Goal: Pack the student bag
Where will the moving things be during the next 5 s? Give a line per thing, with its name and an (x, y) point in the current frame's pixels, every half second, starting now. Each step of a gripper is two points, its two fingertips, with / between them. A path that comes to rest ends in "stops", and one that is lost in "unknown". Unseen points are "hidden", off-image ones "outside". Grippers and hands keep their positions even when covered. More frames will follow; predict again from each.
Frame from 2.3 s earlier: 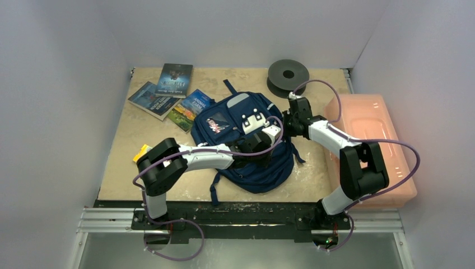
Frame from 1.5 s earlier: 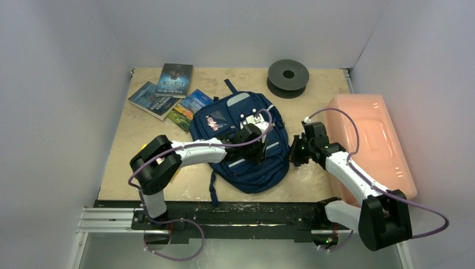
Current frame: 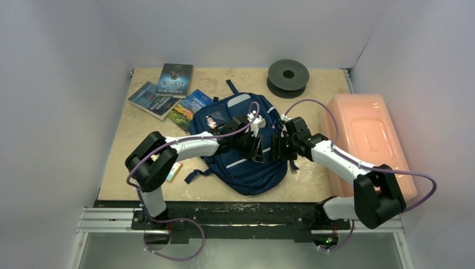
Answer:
navy blue backpack: (241, 142) (241, 144) (242, 147) (242, 147) (242, 147) (242, 144) (243, 141) (250, 143) (255, 148) (244, 146) (236, 140)
robot's left gripper: (260, 159)/(264, 161) (248, 153)/(256, 154) (236, 155)/(245, 155) (222, 159)/(231, 159) (218, 168)/(225, 166) (219, 165)/(226, 163) (220, 163)/(227, 161) (226, 162)/(233, 159) (225, 151)/(232, 147) (204, 166)/(220, 159) (203, 182)/(218, 172)
robot's right gripper: (269, 159)/(280, 158) (270, 162)/(276, 162) (269, 169)/(276, 169) (269, 171)/(273, 171) (270, 170)/(274, 171) (268, 167)/(272, 167) (270, 161)/(272, 162) (276, 168)/(277, 168) (252, 187)/(253, 187) (252, 172)/(253, 172) (263, 161)/(263, 161)

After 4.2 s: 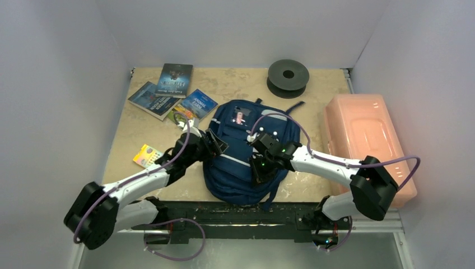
navy blue backpack: (249, 150) (240, 144) (240, 140) (247, 139) stops
robot's left gripper: (215, 151)/(228, 146) (199, 173)/(216, 166) (219, 176)/(232, 168) (232, 174)/(233, 173) (239, 166)/(240, 166) (233, 168)/(234, 167) (233, 169)/(234, 169) (234, 169)/(235, 169) (234, 169)/(235, 168) (234, 169)/(235, 169) (228, 167)/(238, 169)
robot's right gripper: (252, 184)/(253, 184) (256, 168)/(257, 167) (264, 161)/(265, 161) (260, 171)/(260, 170) (231, 161)/(231, 161) (281, 147)/(292, 151) (278, 157)/(285, 161) (279, 158)/(287, 163) (273, 153)/(280, 159) (274, 154)/(278, 158) (274, 147)/(274, 148)

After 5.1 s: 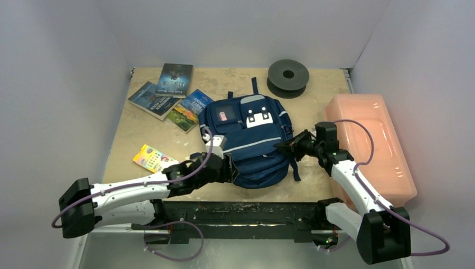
navy blue backpack: (249, 139) (250, 142) (249, 141) (252, 139) (253, 139) (256, 138) (258, 138) (259, 136) (263, 138) (268, 142) (268, 142)
robot's left gripper: (230, 169)/(239, 171) (213, 160)/(229, 160) (260, 158)/(272, 158) (270, 151)/(278, 147) (270, 148)/(274, 146) (264, 155)/(265, 155) (230, 172)/(231, 172) (227, 154)/(228, 154) (209, 157)/(224, 157) (195, 142)/(206, 134) (170, 151)/(183, 137)
robot's right gripper: (274, 147)/(274, 147) (274, 143)/(274, 143) (275, 138)/(275, 138) (277, 135)/(277, 135) (277, 135)/(277, 135) (279, 138)/(279, 138) (284, 148)/(284, 148) (288, 145)/(288, 145) (290, 143)/(290, 143) (299, 154)/(299, 154) (292, 149)/(302, 154)

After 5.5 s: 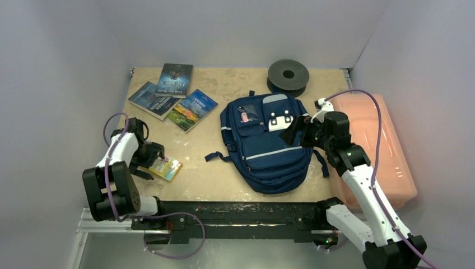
yellow crayon box: (159, 163) (159, 163) (159, 163) (161, 164) (162, 164) (163, 164) (174, 158) (188, 153) (191, 150) stops
robot's left gripper: (153, 179)/(163, 159) (153, 172)/(162, 152) (155, 171)/(163, 152) (158, 173)/(170, 155) (153, 162)/(167, 143) (152, 175)/(158, 153) (172, 164)/(182, 145) (176, 160)/(188, 143) (182, 157)/(195, 141) (187, 149)/(200, 132) (171, 155)/(182, 137)
robot's right gripper: (281, 134)/(299, 135) (278, 135)/(296, 134) (277, 135)/(295, 134) (256, 145)/(272, 140) (221, 147)/(235, 140) (182, 144)/(192, 142) (185, 154)/(193, 151) (194, 156)/(201, 154) (194, 156)/(204, 151) (196, 159)/(207, 151) (197, 153)/(204, 146)

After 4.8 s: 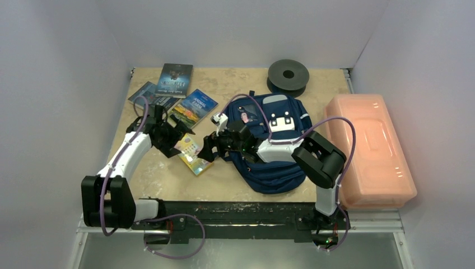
yellow crayon box: (193, 154) (191, 153) (194, 152) (197, 150) (198, 150) (199, 150) (200, 151) (204, 149) (208, 140) (208, 139) (211, 136)
robot's left gripper: (180, 151)/(193, 134) (173, 155)/(182, 138) (186, 158)/(196, 140) (187, 147)/(197, 129) (182, 164)/(193, 145) (190, 166)/(200, 148) (194, 162)/(202, 144) (197, 156)/(206, 139) (197, 135)/(207, 118) (205, 142)/(216, 126) (209, 140)/(211, 138)
robot's right gripper: (198, 155)/(209, 145) (195, 162)/(202, 155) (196, 161)/(203, 154) (198, 161)/(210, 148) (199, 164)/(213, 149) (200, 161)/(214, 149) (204, 155)/(213, 149) (206, 151)/(214, 149) (208, 144)/(212, 147) (209, 147)/(211, 152) (209, 149)/(212, 153)

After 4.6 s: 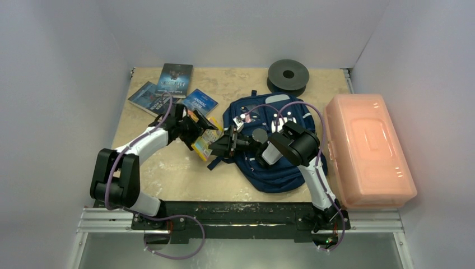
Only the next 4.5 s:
navy blue backpack: (271, 141) (272, 141) (272, 141) (272, 141) (272, 141) (272, 141) (272, 141) (272, 141) (268, 138) (263, 136)
yellow crayon box: (207, 139) (213, 135) (217, 123) (236, 126) (251, 126) (349, 104) (364, 116) (366, 121) (344, 126) (313, 139)
robot's left gripper: (206, 144)/(217, 129) (208, 139)/(210, 138) (213, 130)/(214, 129) (232, 135)/(232, 134) (239, 132)/(240, 131) (253, 143)/(267, 157) (279, 150)/(286, 166) (282, 149)/(289, 169) (279, 151)/(280, 153) (270, 141)/(271, 141)
robot's right gripper: (209, 147)/(211, 152) (209, 151)/(215, 153) (229, 146)/(236, 147) (245, 125)/(246, 127) (256, 128)/(256, 128) (350, 103)/(354, 105) (376, 121)/(381, 123) (365, 121)/(370, 122) (353, 122)/(357, 123) (312, 137)/(316, 139)

